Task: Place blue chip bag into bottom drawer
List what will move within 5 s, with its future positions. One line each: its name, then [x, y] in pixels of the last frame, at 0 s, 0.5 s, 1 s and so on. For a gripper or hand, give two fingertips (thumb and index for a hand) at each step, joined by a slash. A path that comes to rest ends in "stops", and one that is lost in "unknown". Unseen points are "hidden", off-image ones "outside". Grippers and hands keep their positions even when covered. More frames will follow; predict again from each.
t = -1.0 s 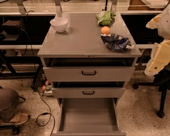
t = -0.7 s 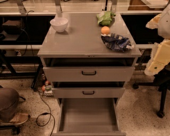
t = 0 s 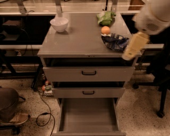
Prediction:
blue chip bag: [117, 42] [117, 42] [117, 42] [117, 42] [117, 43] [120, 43] [122, 41] [126, 50] [125, 55] [118, 81] [114, 93]
robot gripper: [125, 58]/[133, 19] [108, 52]/[117, 22] [101, 49]/[109, 24] [105, 49]/[113, 28] [110, 48]/[115, 36] [114, 44]/[116, 37] [118, 40]/[117, 31] [123, 49]/[124, 39] [122, 54]/[123, 43] [115, 81]/[115, 72] [112, 92]/[112, 84]
human hand: outside [3, 30]/[4, 33] [9, 31]/[10, 35] [10, 36]/[11, 39] [2, 37]/[3, 40] outside outside outside outside outside outside

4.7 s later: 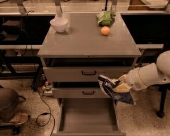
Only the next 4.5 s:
blue chip bag: [115, 90] [114, 94] [107, 105] [96, 120] [92, 123] [91, 121] [87, 118] [84, 116] [83, 117] [82, 119]
robot gripper: [113, 90]/[113, 82] [111, 93]/[112, 86] [104, 104]/[105, 97] [94, 118]/[95, 112] [90, 121]/[91, 116] [88, 119]/[89, 115] [85, 116]/[86, 112] [82, 114]/[84, 111] [80, 115]/[82, 110] [77, 117]/[82, 108]

